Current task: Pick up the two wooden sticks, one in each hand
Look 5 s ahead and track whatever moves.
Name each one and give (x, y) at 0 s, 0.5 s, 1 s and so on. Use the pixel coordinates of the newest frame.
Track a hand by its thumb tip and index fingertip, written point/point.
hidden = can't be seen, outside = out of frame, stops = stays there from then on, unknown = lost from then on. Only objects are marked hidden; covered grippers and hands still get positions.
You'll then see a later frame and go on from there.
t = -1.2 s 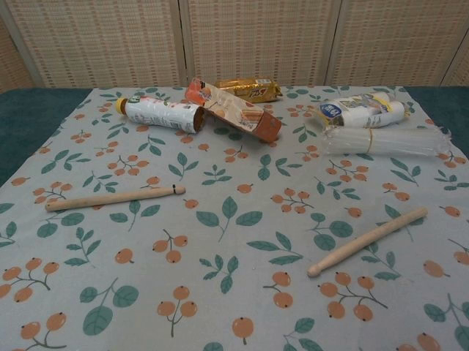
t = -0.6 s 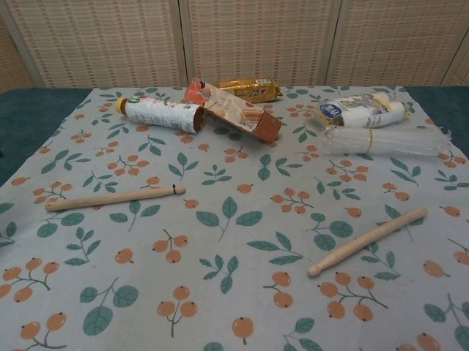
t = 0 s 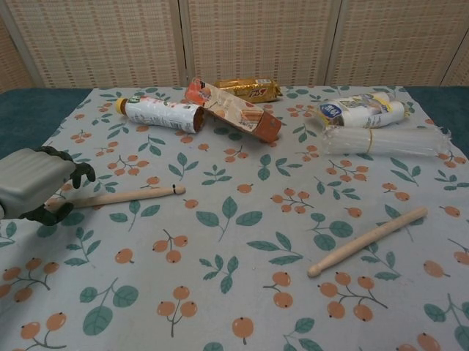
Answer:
wooden drumstick with black band: (115, 198) (115, 198) (117, 192) (120, 179) (117, 175) (109, 184) (110, 187) (107, 185) (99, 175) (94, 152) (119, 124)
plain wooden drumstick: (369, 239) (369, 239) (369, 239) (369, 239) (369, 239) (369, 239) (373, 244) (379, 250) (386, 232) (378, 177) (314, 126)
left robot hand: (71, 205)/(93, 179) (74, 207)/(91, 187) (76, 207)/(89, 190) (78, 201)/(91, 182) (72, 197)/(87, 179) (63, 203)/(77, 186) (64, 206)/(78, 189) (61, 205)/(75, 189) (54, 196)/(68, 179) (52, 176)/(65, 158) (79, 154)/(92, 136)
right robot hand: outside outside outside outside outside (421, 244)/(375, 206) (407, 246)/(383, 224) (404, 243)/(398, 232) (413, 233)/(408, 221) (405, 197)/(406, 184) (338, 158)/(346, 149)

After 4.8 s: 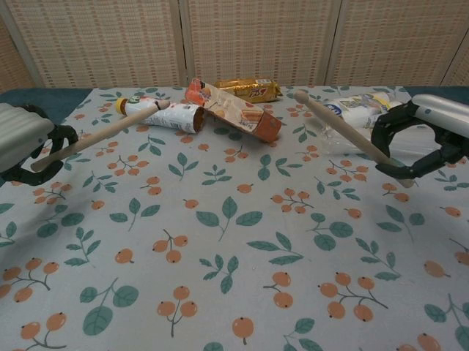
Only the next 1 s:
wooden drumstick with black band: (101, 135) (147, 108) (171, 107)
plain wooden drumstick: (353, 137) (254, 110) (240, 107)
left robot hand: (60, 163)/(73, 145) (108, 140)/(119, 123) (127, 141)/(138, 124)
right robot hand: (377, 167)/(384, 156) (279, 146)/(289, 139) (264, 139)/(273, 133)

